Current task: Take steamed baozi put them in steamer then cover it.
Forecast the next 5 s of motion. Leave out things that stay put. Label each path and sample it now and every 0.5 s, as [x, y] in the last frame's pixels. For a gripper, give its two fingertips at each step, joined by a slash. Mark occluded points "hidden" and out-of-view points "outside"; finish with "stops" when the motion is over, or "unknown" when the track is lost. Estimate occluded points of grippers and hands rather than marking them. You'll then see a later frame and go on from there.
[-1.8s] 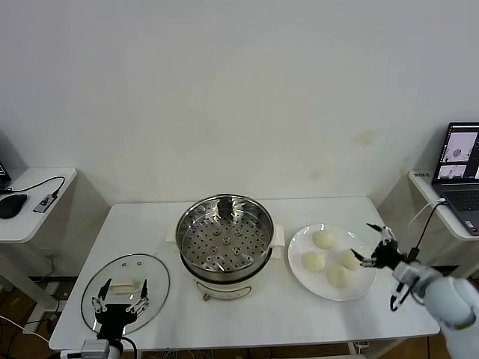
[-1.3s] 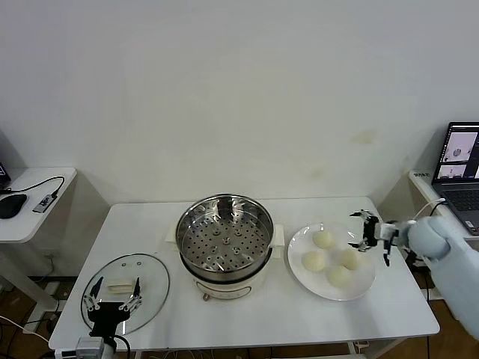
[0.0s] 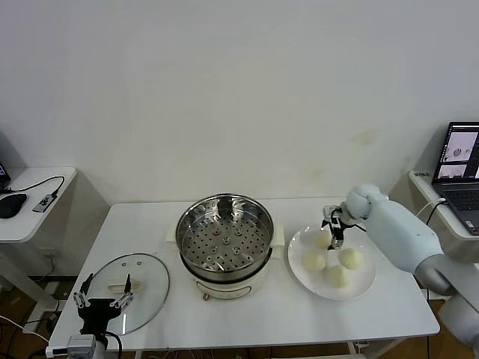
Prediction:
white baozi: [324, 239] [324, 239] [329, 227] [298, 193] [249, 196] [227, 210] [224, 217] stops
robot's left gripper: [91, 274]/[128, 274] [90, 273]/[127, 274] [93, 273]/[130, 274] [97, 275]/[132, 275] [98, 273]/[134, 273] [98, 274]/[133, 273] [98, 273]/[133, 273] [97, 270]/[133, 270] [99, 269]/[135, 270] [99, 268]/[135, 270] [94, 270]/[130, 271]
robot's right gripper: [322, 231]/[327, 252] [323, 233]/[327, 249] [322, 212]/[327, 228] [281, 180]/[288, 198] [229, 196]/[242, 211] [217, 211]/[233, 221] [212, 212]/[236, 222] [231, 196]/[253, 214] [298, 207]/[311, 234] [328, 239]/[337, 266] [320, 249]/[327, 275]

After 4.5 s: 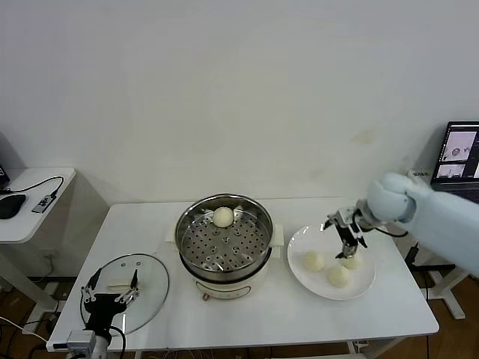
white baozi: [314, 261] [314, 261] [314, 261] [314, 260] [289, 245] [259, 226] [228, 208] [203, 227] [199, 235] stops
robot's left gripper: [99, 268]/[135, 270] [94, 270]/[130, 271] [93, 270]/[129, 270] [93, 270]/[129, 270] [96, 269]/[131, 270] [96, 265]/[132, 266] [91, 266]/[127, 266] [91, 267]/[127, 267] [89, 267]/[126, 266] [87, 264]/[124, 264] [90, 268]/[126, 268]
robot's right gripper: [328, 239]/[337, 266] [320, 249]/[327, 275] [313, 252]/[320, 277] [313, 256]/[317, 275] [317, 230]/[322, 248] [286, 191]/[290, 210] [224, 202]/[226, 222] [203, 223]/[203, 242] [201, 225]/[201, 248] [231, 207]/[237, 235] [307, 221]/[317, 249]

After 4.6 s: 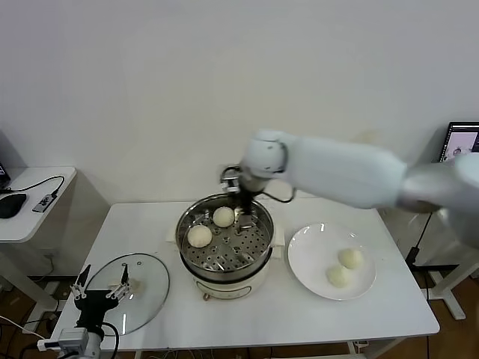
white baozi: [338, 276] [338, 276] [338, 276] [338, 276] [338, 275] [338, 274] [329, 234] [285, 203] [240, 217] [227, 243] [227, 253]
robot's left gripper: [88, 265]/[125, 265] [91, 268]/[127, 269] [91, 270]/[128, 271] [88, 270]/[125, 271] [89, 270]/[125, 271] [88, 268]/[125, 269] [86, 266]/[123, 267] [83, 267]/[121, 267] [77, 267]/[116, 266] stops
robot's right gripper: [245, 207]/[252, 234] [319, 229]/[329, 257] [348, 259]/[359, 287] [346, 265]/[356, 292] [337, 268]/[345, 293] [336, 268]/[341, 286] [329, 226]/[334, 243] [276, 186]/[283, 204] [225, 216]/[239, 231] [219, 244]/[237, 254] [214, 251]/[238, 261]

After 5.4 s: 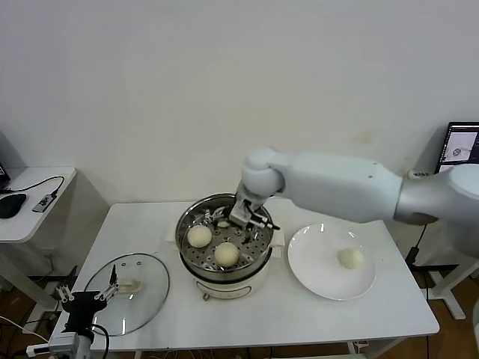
white baozi: [351, 259] [351, 259] [351, 259] [351, 259] [351, 259] [351, 256] [353, 249] [334, 235] [285, 213] [254, 205] [250, 218]
robot's left gripper: [74, 266]/[113, 265] [79, 264]/[118, 265] [85, 269]/[123, 269] [83, 271]/[121, 271] [82, 270]/[120, 270] [80, 270]/[118, 271] [78, 270]/[117, 270] [82, 265]/[120, 266] [86, 266]/[124, 267] stops
robot's right gripper: [219, 228]/[245, 244] [276, 202]/[293, 227] [337, 224]/[347, 251] [356, 245]/[363, 271] [351, 246]/[357, 272] [349, 251]/[354, 271] [352, 250]/[357, 268] [339, 218]/[344, 235] [286, 186]/[289, 205] [245, 205]/[246, 224] [246, 223]/[246, 241]

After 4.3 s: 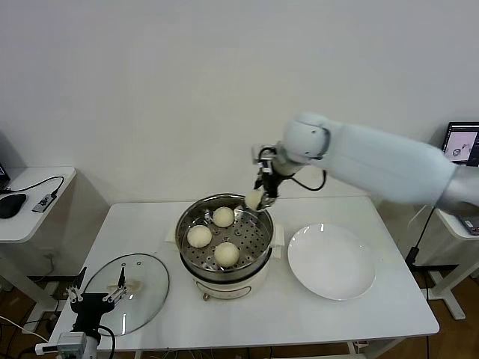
white baozi: [256, 200] [252, 213] [248, 226] [247, 231] stops
robot's left gripper: [85, 267]/[122, 267] [84, 268]/[121, 268] [84, 267]/[121, 268] [83, 266]/[120, 266] [85, 266]/[122, 267] [91, 269]/[127, 270] [91, 269]/[127, 272] [82, 267]/[106, 282] [98, 272]/[110, 290] [110, 271]/[117, 289] [117, 260]/[122, 278]
robot's right gripper: [255, 194]/[257, 213] [244, 219]/[245, 237] [246, 225]/[247, 243] [247, 214]/[247, 240] [249, 212]/[245, 240] [261, 202]/[248, 230] [308, 206]/[282, 224] [381, 241]/[348, 245] [408, 262]/[374, 261] [416, 270]/[381, 268] [417, 275]/[382, 273]

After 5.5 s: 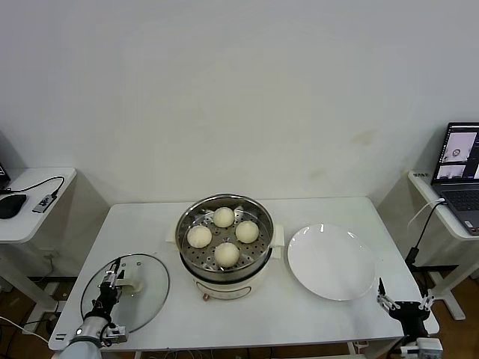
glass lid with cream handle: [125, 294] [119, 293] [106, 281] [97, 248] [144, 224] [187, 222] [200, 226] [214, 229] [225, 232] stops
robot's left gripper: [119, 257]/[123, 271] [119, 264]/[120, 267] [101, 254]/[102, 256] [85, 218]/[87, 219] [131, 191]/[133, 193] [179, 188]/[180, 190] [204, 185]/[204, 188] [219, 194]/[219, 197] [222, 198]/[222, 200] [223, 199]/[223, 202] [217, 194]/[220, 207]
robot's right gripper: [414, 276]/[379, 276] [411, 275]/[376, 275] [402, 273]/[368, 275] [398, 272]/[364, 275] [388, 269]/[354, 272] [378, 273]/[345, 276] [374, 276]/[342, 279] [374, 279]/[342, 281] [372, 280]/[340, 283] [369, 280]/[338, 283] [365, 280]/[334, 283]

